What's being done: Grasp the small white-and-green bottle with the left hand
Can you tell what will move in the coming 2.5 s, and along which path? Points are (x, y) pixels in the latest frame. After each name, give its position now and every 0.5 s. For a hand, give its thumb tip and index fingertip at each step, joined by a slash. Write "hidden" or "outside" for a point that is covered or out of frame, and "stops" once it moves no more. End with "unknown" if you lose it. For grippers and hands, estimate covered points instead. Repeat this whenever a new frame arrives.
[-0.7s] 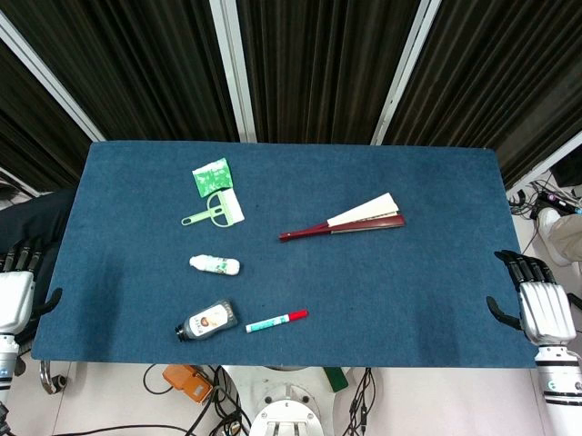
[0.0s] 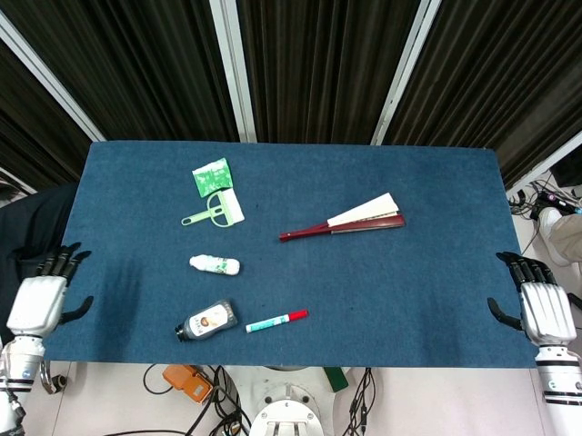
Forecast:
left robot hand: (92, 297)/(90, 252) (173, 294)/(184, 253) (211, 284)/(225, 247) (218, 278)/(229, 252) (217, 269)/(223, 250) (216, 263)/(222, 245)

